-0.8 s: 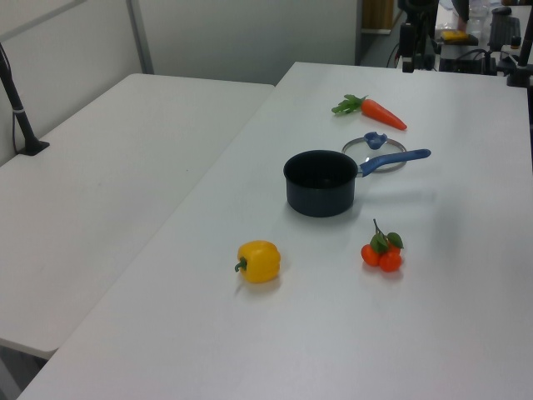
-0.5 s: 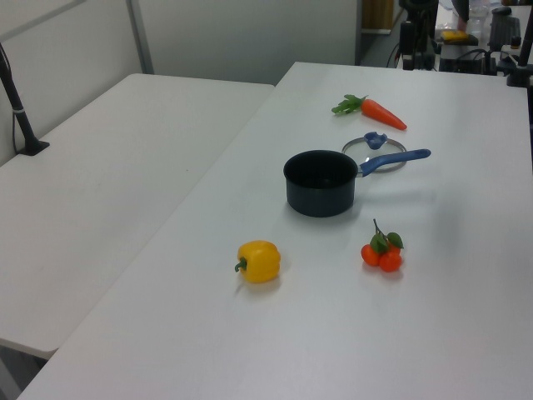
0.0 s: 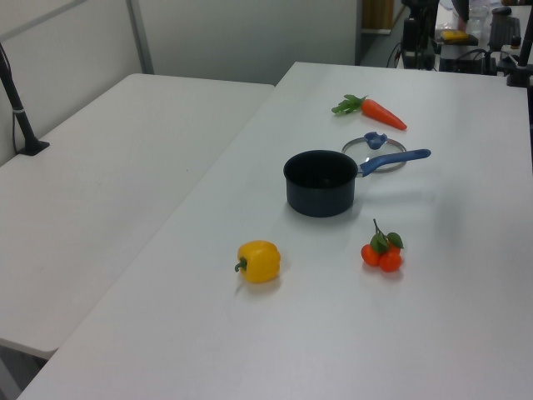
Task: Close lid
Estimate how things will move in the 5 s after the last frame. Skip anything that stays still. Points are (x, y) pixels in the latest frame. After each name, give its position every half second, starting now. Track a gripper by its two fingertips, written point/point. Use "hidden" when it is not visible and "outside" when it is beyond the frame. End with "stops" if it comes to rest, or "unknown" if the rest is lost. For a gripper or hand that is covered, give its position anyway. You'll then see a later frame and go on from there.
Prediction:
glass lid with blue knob: (375, 153) (375, 153) (375, 153) (375, 153) (375, 153) (376, 152) (373, 142) (356, 116) (335, 132) (325, 149) (325, 161)
gripper: (422, 49)/(411, 66) (412, 57)/(402, 74) (395, 99)/(386, 116) (385, 123)/(375, 140) (381, 132)/(373, 146) (382, 134)/(373, 146) (381, 131)/(372, 141) (364, 96)/(353, 106) (338, 111)/(329, 123) (330, 131)/(323, 143) (331, 140)/(324, 153)

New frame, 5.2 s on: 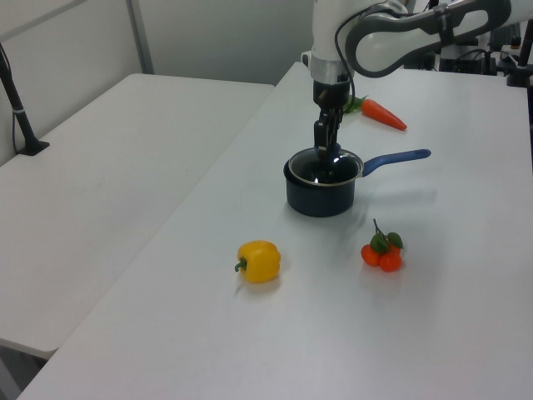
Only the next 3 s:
gripper: (331, 145)/(323, 157) (326, 144)/(319, 156) (326, 144)/(318, 156) (326, 145)/(318, 157) (326, 147)/(318, 159) (327, 146)/(318, 161) (326, 133)/(314, 152)

